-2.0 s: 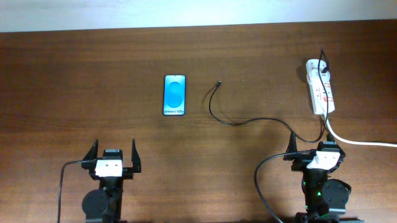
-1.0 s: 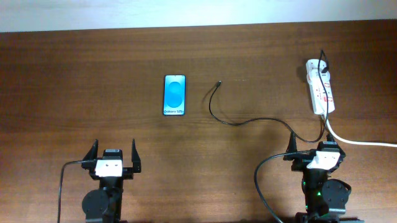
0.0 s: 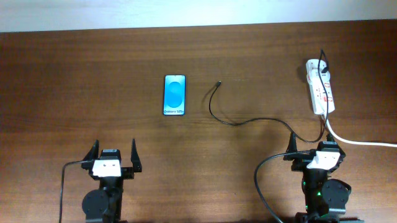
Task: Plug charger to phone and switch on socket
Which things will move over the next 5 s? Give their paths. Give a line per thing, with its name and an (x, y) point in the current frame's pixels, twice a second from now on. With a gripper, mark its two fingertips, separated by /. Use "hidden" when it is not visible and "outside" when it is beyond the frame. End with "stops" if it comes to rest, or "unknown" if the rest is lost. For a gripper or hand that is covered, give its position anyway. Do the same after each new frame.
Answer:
robot's left gripper: (98, 142)/(132, 141) (101, 139)/(135, 140) (97, 106)/(132, 107) (109, 86)/(141, 88) (107, 74)/(140, 75) (109, 74)/(138, 75) (117, 79)/(137, 72) (142, 67)/(167, 60) (157, 77)/(185, 77) (159, 85)/(185, 86) (164, 91)/(187, 91)

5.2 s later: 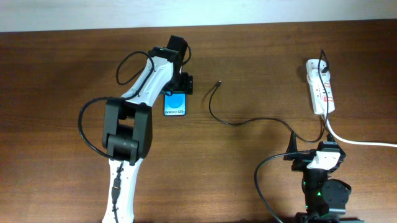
robot's left gripper: (164, 93)/(187, 92) (165, 96)/(185, 94) (165, 96)/(185, 94) (166, 98)/(185, 94) (165, 98)/(185, 94) (164, 92)/(184, 88) (162, 95)/(182, 91) (161, 101)/(181, 98) (162, 102)/(181, 98) stops

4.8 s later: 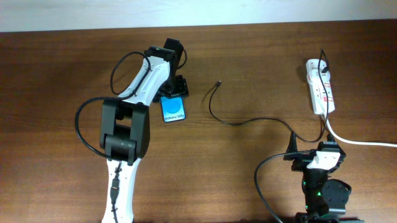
blue-screen Galaxy phone: (172, 101) (175, 94) (178, 86) (185, 78) (190, 73) (191, 71) (189, 77) (194, 76) (194, 82) (193, 87) (192, 91)
robot's left gripper: (161, 102)/(181, 98) (159, 91)/(180, 86) (168, 85)/(189, 79) (172, 80)/(190, 68) (185, 72)/(201, 59) (184, 72)/(199, 57) (182, 82)/(197, 65) (191, 85)/(201, 62) (168, 93)/(181, 75) (183, 97)/(195, 78) (188, 100)/(202, 82)
robot's right gripper: (293, 133)/(327, 135) (293, 133)/(327, 135) (293, 132)/(327, 134) (272, 133)/(302, 124) (255, 91)/(266, 75) (224, 95)/(239, 96) (222, 94)/(241, 99) (230, 99)/(250, 106) (211, 92)/(230, 95) (196, 91)/(211, 95) (200, 91)/(210, 94)

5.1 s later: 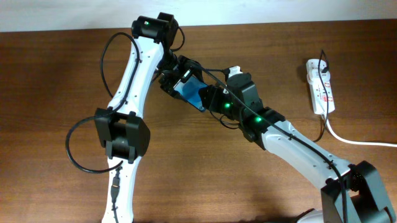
blue-screen Galaxy phone: (192, 91) (193, 92) (199, 86) (216, 69) (226, 56) (229, 48) (222, 47) (215, 45) (215, 38) (215, 34) (217, 34)
robot's left gripper: (187, 100)/(201, 82) (187, 100)/(202, 82) (192, 94)/(197, 89) (202, 62)/(207, 57) (208, 51)/(211, 42) (208, 51)/(212, 41) (208, 53)/(213, 45) (211, 41)/(213, 36) (215, 26)/(216, 22) (218, 20)/(219, 18) (224, 20)/(224, 20)
robot's right gripper: (200, 91)/(210, 93) (200, 91)/(206, 93) (202, 94)/(202, 94) (229, 71)/(229, 71) (235, 54)/(235, 54) (240, 46)/(240, 46) (222, 53)/(222, 53) (222, 47)/(222, 47) (218, 43)/(218, 44) (218, 41)/(218, 41) (204, 46)/(205, 53)

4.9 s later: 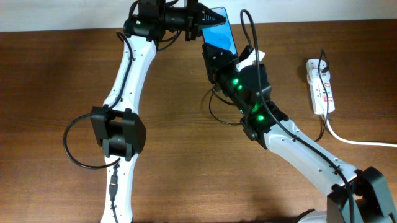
blue-screen Galaxy phone: (219, 35) (206, 35) (189, 50) (177, 54) (169, 52) (171, 52) (176, 53) (176, 54) (179, 55) (189, 57) (192, 57)
black charger cable: (274, 119) (274, 119) (274, 119) (274, 119) (274, 119) (274, 119) (274, 119) (274, 119) (273, 120) (268, 122) (264, 121)
robot's left gripper: (224, 21)/(225, 20) (203, 14)/(204, 13) (188, 35)/(188, 35) (169, 38)/(169, 37) (174, 38)/(174, 38) (174, 38)/(174, 38) (180, 40)/(180, 39) (180, 40)/(180, 39) (182, 42)/(182, 42) (202, 47)/(202, 46) (189, 37)/(189, 36)
robot's right gripper: (204, 46)/(205, 52) (190, 77)/(202, 85) (214, 101)/(233, 107) (212, 94)/(223, 101) (213, 86)/(222, 92) (211, 82)/(219, 88) (209, 82)/(216, 87) (208, 90)/(208, 90) (224, 99)/(224, 99) (207, 104)/(207, 104) (191, 99)/(191, 99)

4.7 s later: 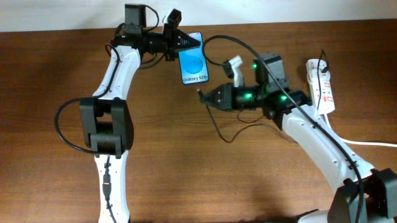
blue-screen Galaxy phone: (193, 58) (191, 56) (189, 53) (188, 51) (184, 50) (184, 50) (188, 51) (190, 52) (192, 53) stops
black charger cable: (266, 123) (262, 120) (259, 117) (256, 115) (257, 116) stops
robot's left gripper: (200, 44)/(200, 44) (182, 35)/(182, 35) (187, 36)/(187, 35) (193, 37)/(193, 36) (189, 35)/(189, 35) (191, 36)/(191, 35) (196, 37)/(196, 37) (200, 39)/(200, 38) stops
robot's right gripper: (201, 99)/(202, 99) (191, 96)/(191, 96) (191, 88)/(191, 88) (190, 85)/(190, 85) (194, 84)/(194, 84) (196, 92)/(196, 92) (196, 90)/(196, 90) (196, 90)/(196, 90) (196, 89)/(196, 89) stops

